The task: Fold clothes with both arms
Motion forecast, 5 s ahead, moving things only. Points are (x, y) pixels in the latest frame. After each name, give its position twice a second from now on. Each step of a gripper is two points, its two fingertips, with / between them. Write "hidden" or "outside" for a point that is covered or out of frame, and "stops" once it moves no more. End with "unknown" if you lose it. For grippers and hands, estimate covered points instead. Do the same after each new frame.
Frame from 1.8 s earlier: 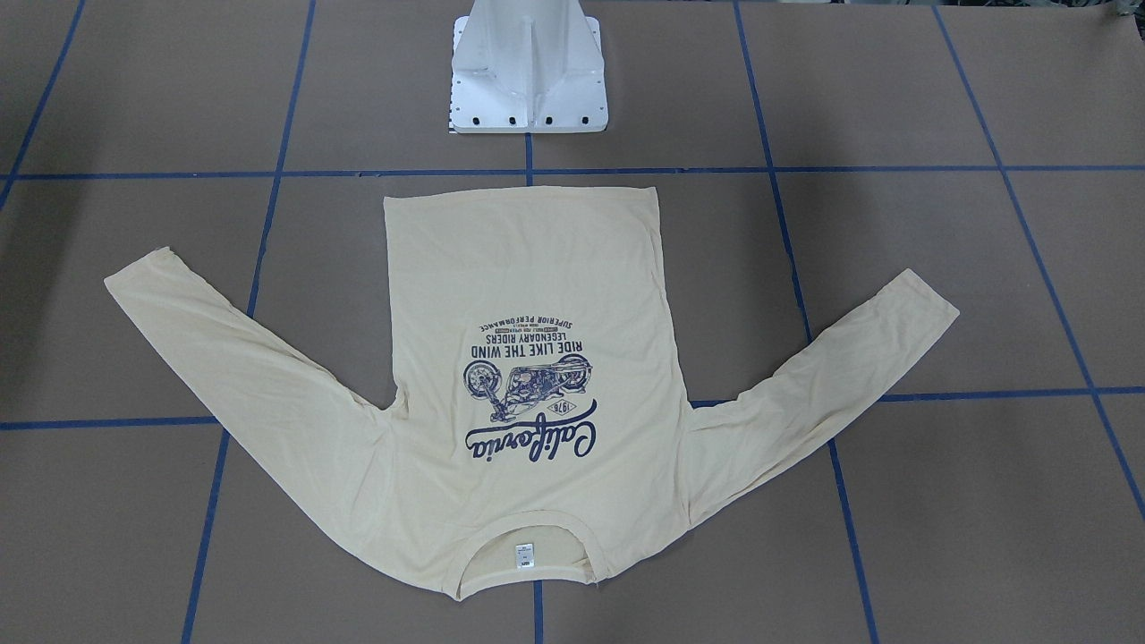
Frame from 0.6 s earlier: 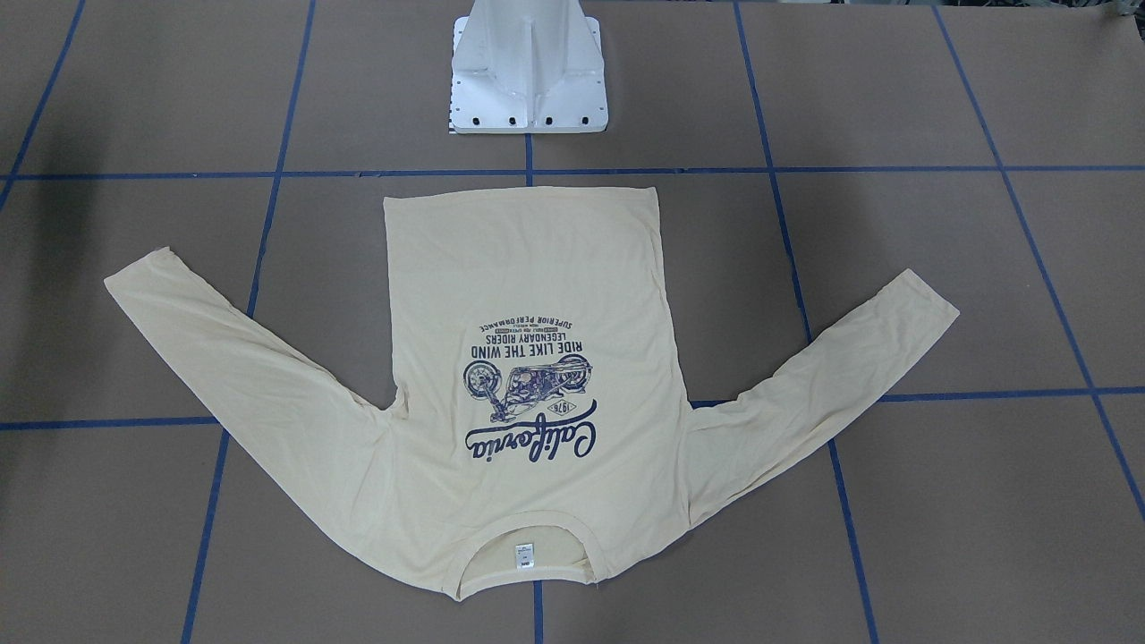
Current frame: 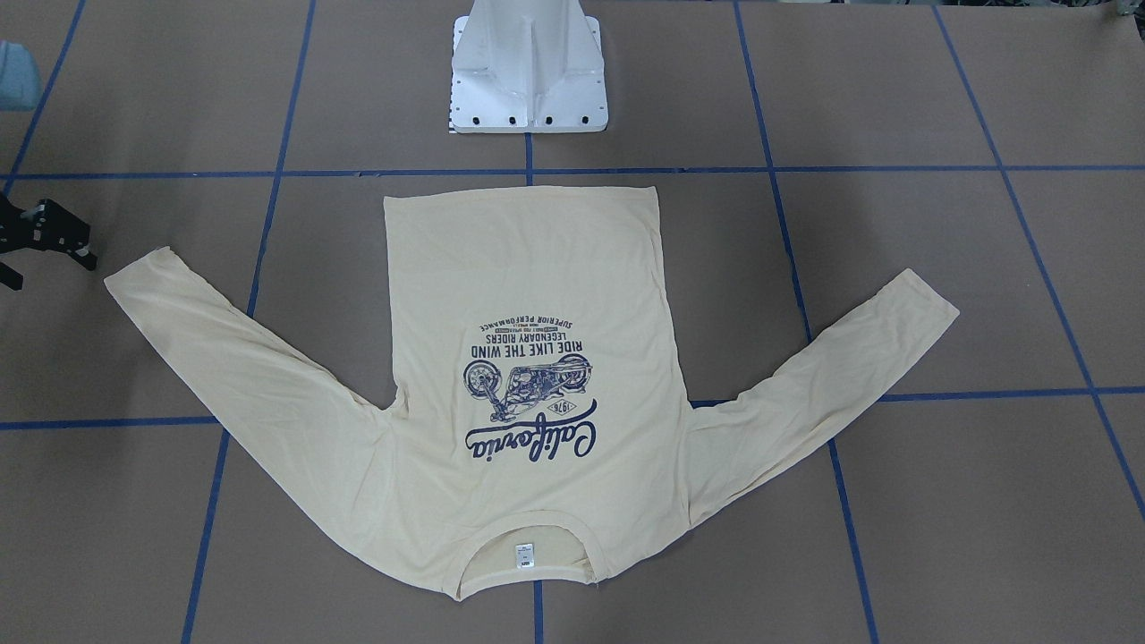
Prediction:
robot's right gripper: (91, 269)/(23, 286) (126, 261)/(63, 281) (138, 286)/(75, 304) (142, 280)/(80, 299) (148, 270)/(85, 287) (149, 265)/(82, 279) (163, 264)/(98, 279) (161, 265)/(99, 279) (159, 268)/(107, 279) (172, 272)/(146, 279) (164, 278)/(152, 281)

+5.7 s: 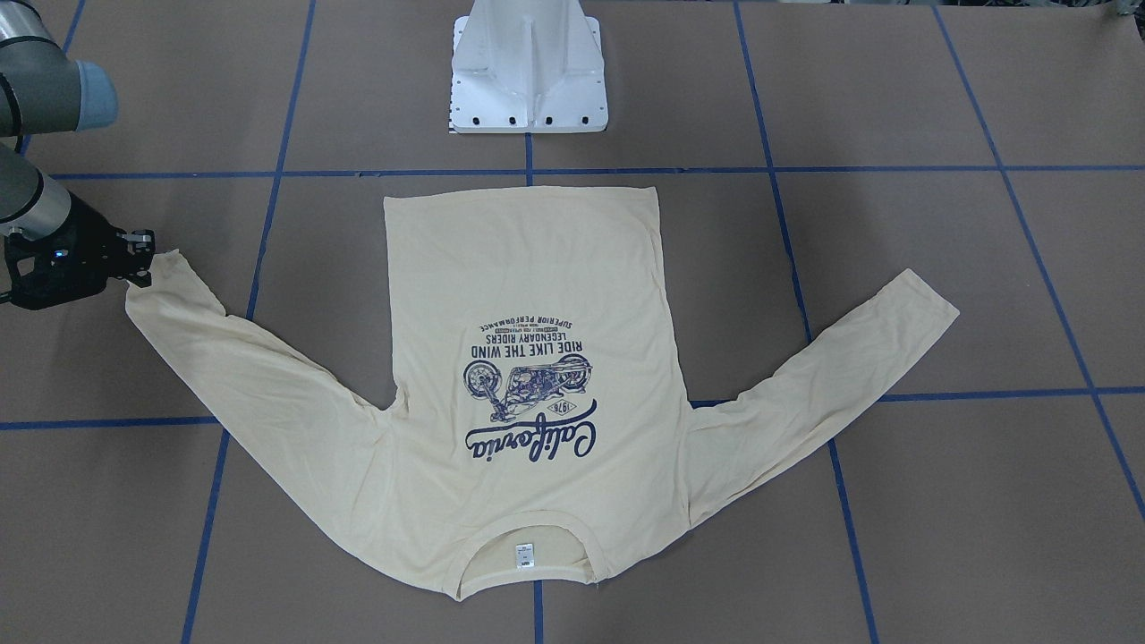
cream long-sleeve printed shirt: (528, 401) (528, 401) (528, 401) (528, 401) (528, 401) (528, 402) (529, 403) (538, 404) (557, 403) (576, 401) (577, 401)
robot's right gripper: (149, 282)/(149, 282) (148, 278)/(129, 282) (159, 270)/(101, 282) (174, 267)/(117, 280) (167, 270)/(130, 278) (157, 275)/(155, 275) (151, 280)/(149, 281) (235, 292)/(232, 293) (378, 304)/(376, 306) (543, 344)/(541, 346) (574, 376)/(571, 378)

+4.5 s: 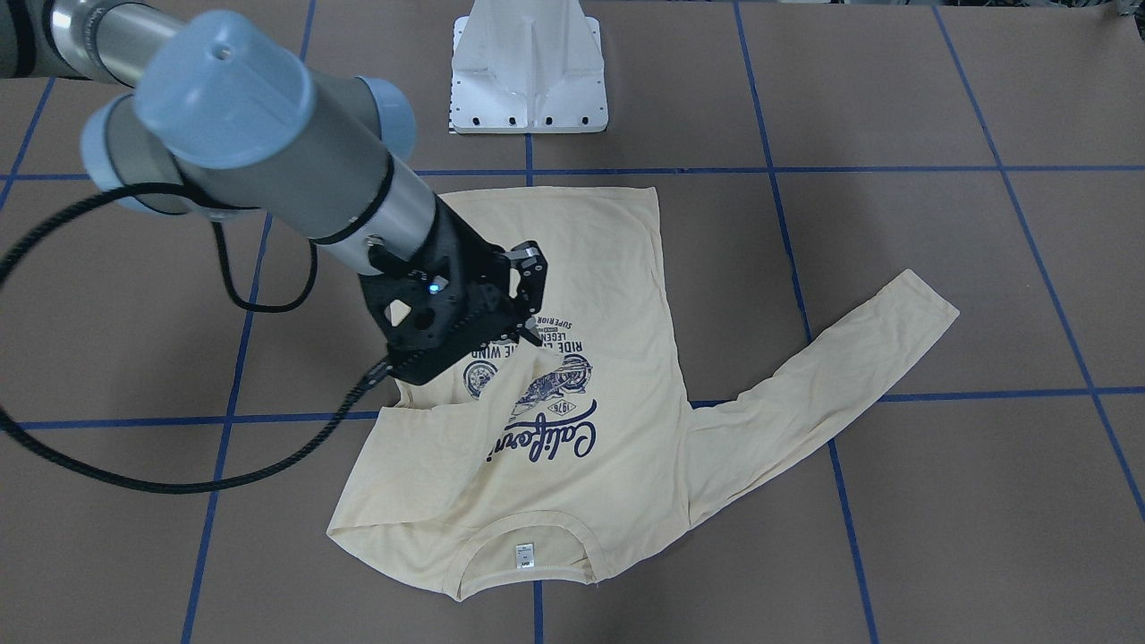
robot's left gripper: outside outside outside outside outside outside (1091, 255)/(1023, 256) (996, 260)/(939, 267) (988, 281)/(934, 288) (962, 285)/(913, 291) (954, 289)/(909, 294)
robot's right gripper: (536, 342)/(533, 343) (571, 374)/(569, 375) (611, 383)/(608, 384) (690, 365)/(641, 389) (688, 352)/(611, 379) (548, 344)/(467, 358) (385, 305)/(299, 315) (304, 287)/(216, 300) (293, 277)/(206, 289) (300, 274)/(215, 287) (305, 273)/(221, 286)

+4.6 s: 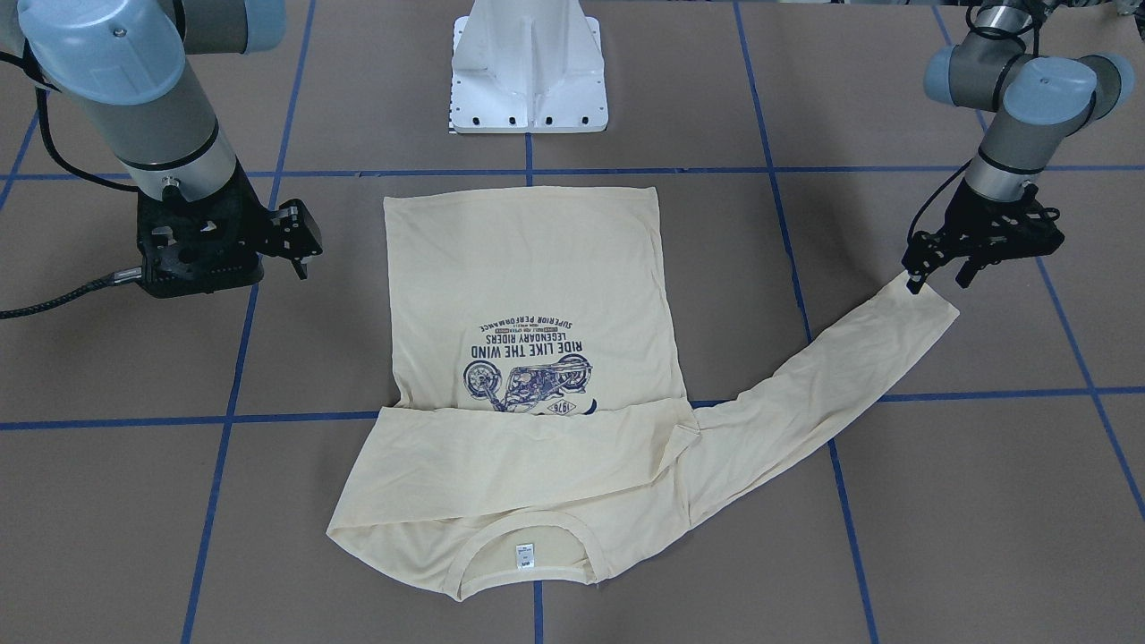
cream long-sleeve printed shirt: (578, 401) (578, 401) (578, 401) (578, 401) (578, 401) (578, 401) (574, 401) (566, 400) (551, 398) (542, 398) (536, 398)
robot's left gripper: (960, 286)/(911, 291) (953, 290)/(908, 295) (947, 296)/(903, 301) (944, 297)/(905, 301) (942, 296)/(911, 300) (930, 298)/(917, 300) (906, 283)/(905, 283) (858, 263)/(856, 263) (782, 259)/(780, 258) (601, 231)/(599, 231) (518, 328)/(516, 328)
robot's right gripper: (301, 273)/(216, 287) (306, 273)/(222, 286) (308, 271)/(224, 285) (311, 271)/(227, 284) (313, 270)/(230, 283) (313, 270)/(230, 284) (309, 270)/(226, 283) (264, 253)/(182, 263) (221, 227)/(139, 234) stops

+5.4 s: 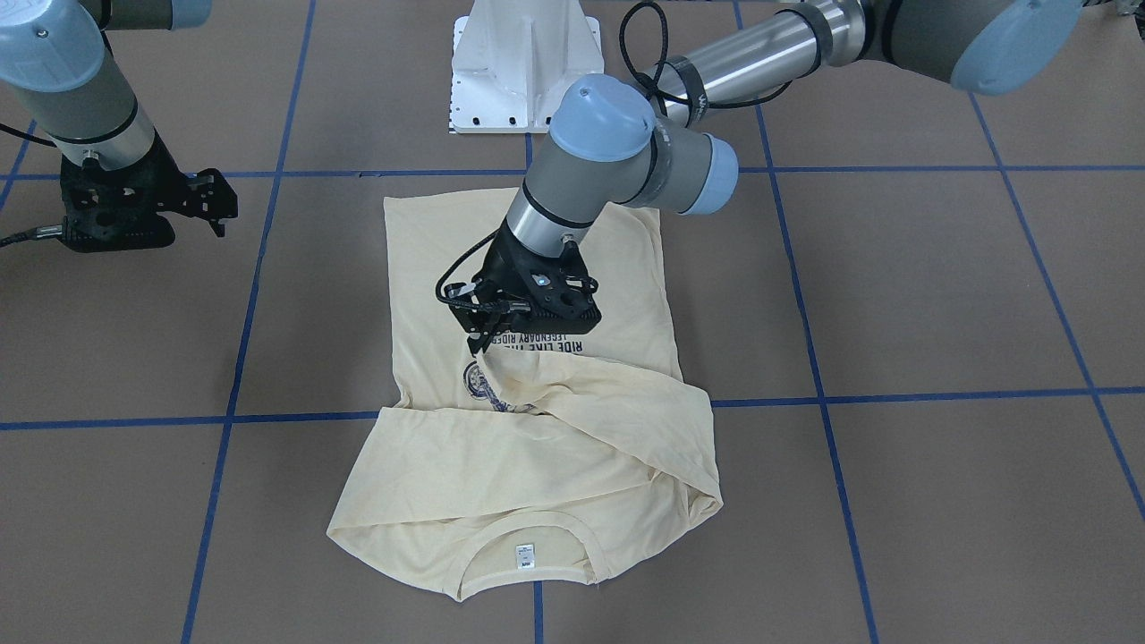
robot's left gripper: (475, 348)/(474, 348) (448, 318)/(447, 318) (442, 302)/(428, 300) (464, 298)/(399, 283) (536, 271)/(474, 261) (580, 223)/(517, 212) (584, 215)/(520, 204) stops
robot's right gripper: (220, 231)/(139, 237) (221, 234)/(140, 239) (222, 236)/(141, 241) (236, 246)/(157, 255) (309, 233)/(239, 242) (382, 201)/(321, 208) (404, 194)/(348, 200) (418, 200)/(368, 206) (411, 202)/(380, 205) (407, 202)/(383, 205) (394, 206)/(393, 206)

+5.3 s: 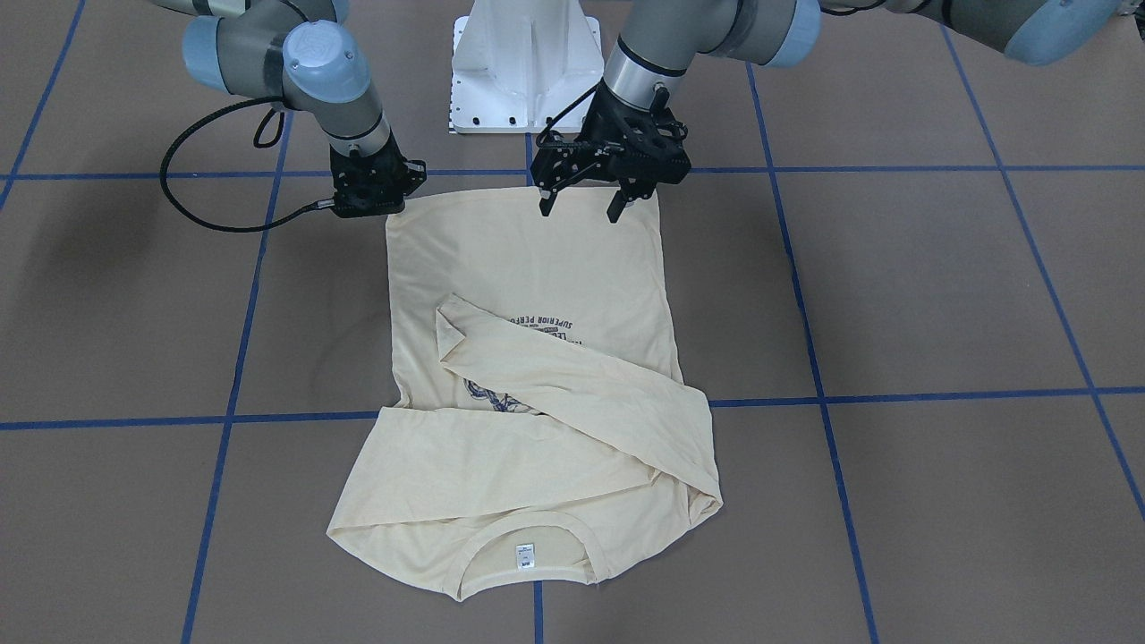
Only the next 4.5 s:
robot's left gripper: (608, 220)/(547, 213) (655, 203)/(600, 203) (667, 179)/(615, 185) (667, 181)/(620, 188) (668, 186)/(621, 192) (670, 190)/(625, 197) (668, 193)/(629, 199) (667, 194)/(632, 200) (658, 197)/(640, 200) (656, 198)/(643, 200)

